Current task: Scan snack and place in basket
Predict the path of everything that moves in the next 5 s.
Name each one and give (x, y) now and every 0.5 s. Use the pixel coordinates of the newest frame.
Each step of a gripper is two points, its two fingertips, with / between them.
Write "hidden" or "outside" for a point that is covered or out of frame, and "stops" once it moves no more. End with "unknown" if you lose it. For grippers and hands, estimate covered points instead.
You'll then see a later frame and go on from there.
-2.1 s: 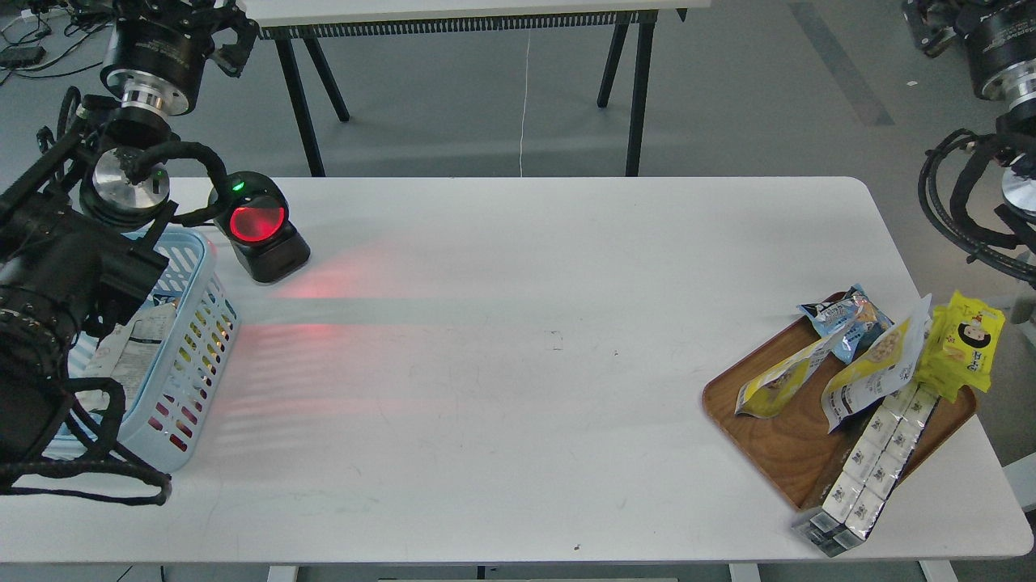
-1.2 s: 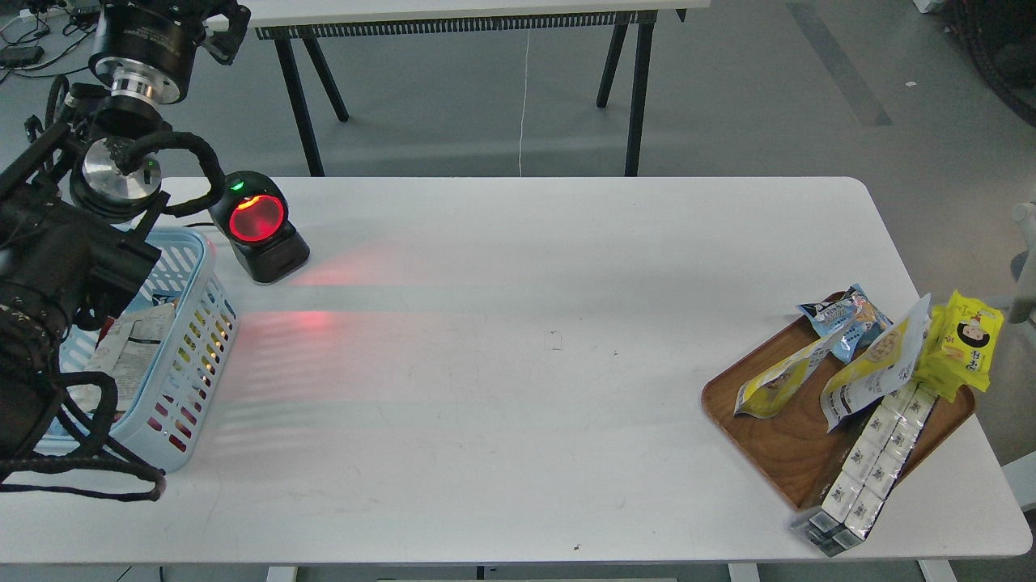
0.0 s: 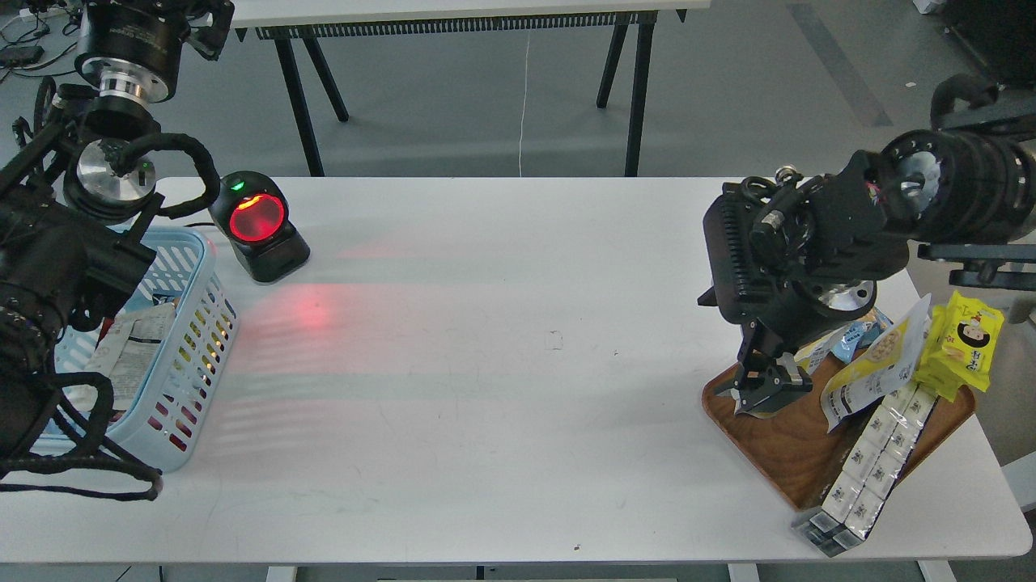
yellow and white snack pouch: (783, 378) (783, 378) (783, 378) (783, 378) (759, 362) (672, 308) (575, 271) (524, 271) (512, 271) (499, 270) (514, 274)
robot's right gripper: (722, 392)/(708, 310) (802, 416)/(784, 348) (810, 375)/(802, 331) (801, 357)/(801, 353) (780, 339)/(780, 339) (694, 278)/(694, 278) (592, 248)/(592, 248) (530, 253)/(530, 252) (516, 248)/(516, 248) (519, 252)/(519, 251) (533, 255)/(533, 253)

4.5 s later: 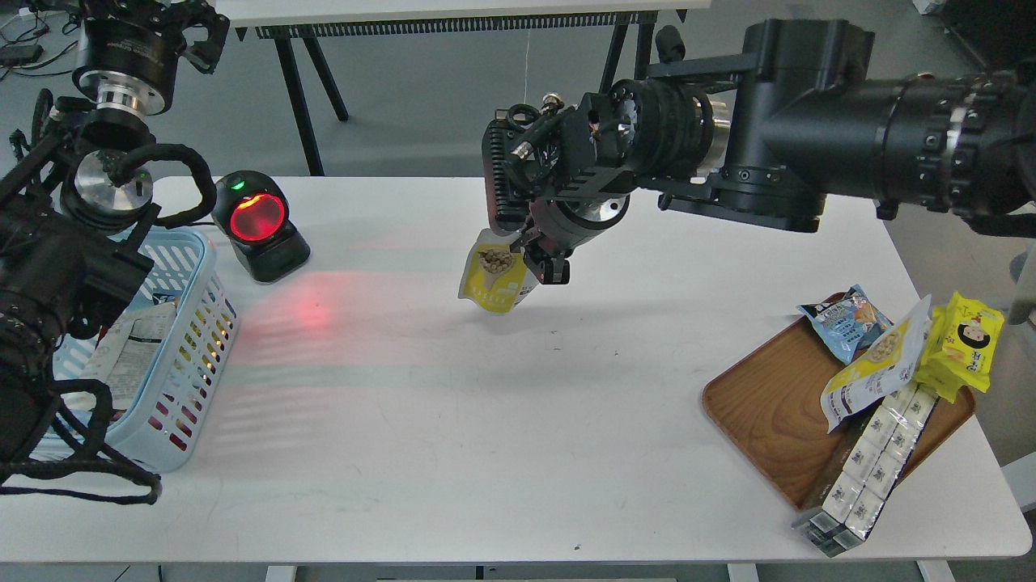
yellow and white snack pouch: (499, 270) (515, 274) (562, 301) stops
robot's left gripper: outside outside outside outside outside outside (660, 63)/(605, 32) (638, 235)/(616, 175) (581, 277)/(565, 227) (584, 299)/(575, 267) (568, 295)/(563, 278)
robot's right gripper: (519, 252)/(519, 251) (533, 256)/(533, 253) (534, 260)/(533, 252) (506, 253)/(518, 178) (608, 87)/(658, 50) outside/(786, 28) outside outside/(949, 57) (1024, 48)/(924, 91) stops

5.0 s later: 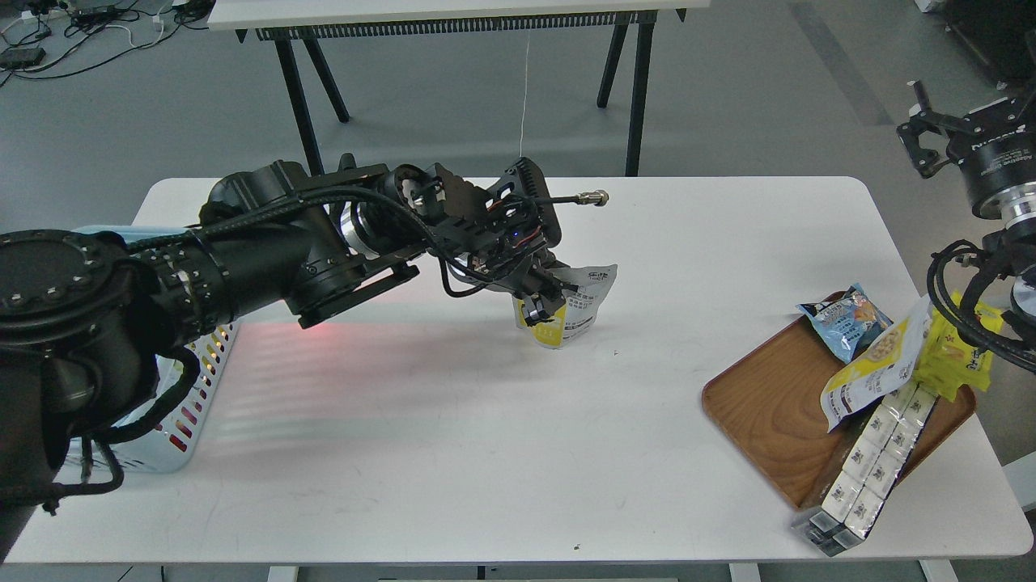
yellow and white snack pouch: (562, 301) (559, 294) (562, 297) (477, 251) (383, 226) (339, 238) (340, 233) (342, 227) (310, 192) (124, 151) (59, 239)
robot's left gripper: (567, 295)/(562, 277) (560, 284)/(560, 284) (564, 284)/(564, 284) (477, 239)/(477, 239) (352, 218)/(352, 218) (330, 230)/(330, 230) (334, 224)/(334, 224) (336, 224)/(336, 224) (298, 180)/(298, 180) (90, 142)/(90, 142) (37, 228)/(37, 228)
robot's right gripper: (1025, 46)/(924, 89) (1028, 44)/(926, 87) outside/(939, 83) outside/(943, 78) outside/(949, 73) outside/(949, 75) outside/(951, 75) outside/(962, 66) outside/(971, 60) stops

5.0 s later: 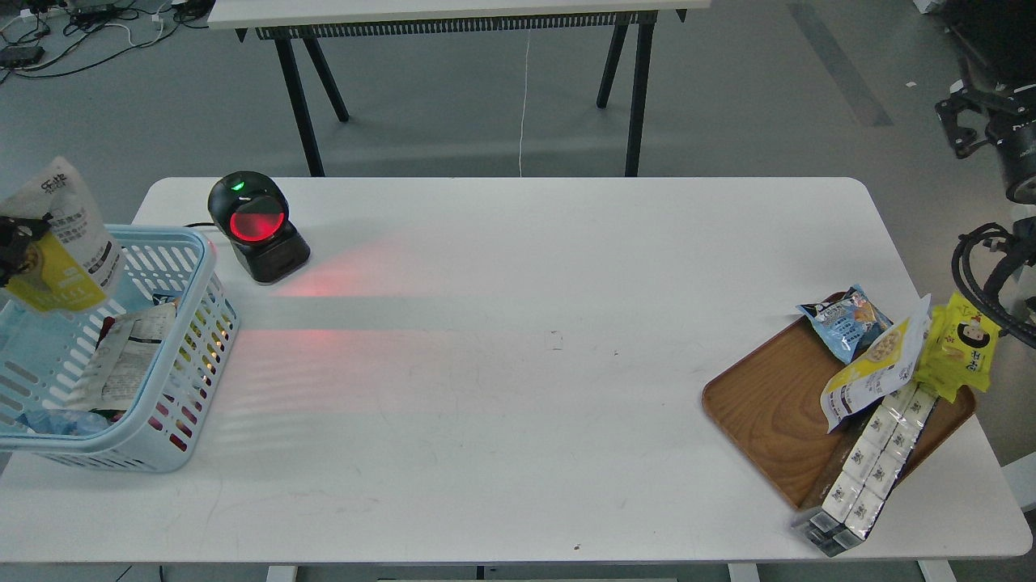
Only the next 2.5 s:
yellow and white snack pouch: (58, 241) (95, 270) (93, 295) (84, 302) stops
robot's left gripper: (38, 229)/(38, 229) (88, 250)/(80, 243) (135, 242)/(72, 202) outside outside outside
robot's right gripper: outside/(969, 65) outside/(975, 60) outside/(977, 55) outside/(1033, 6) outside outside/(942, 40)

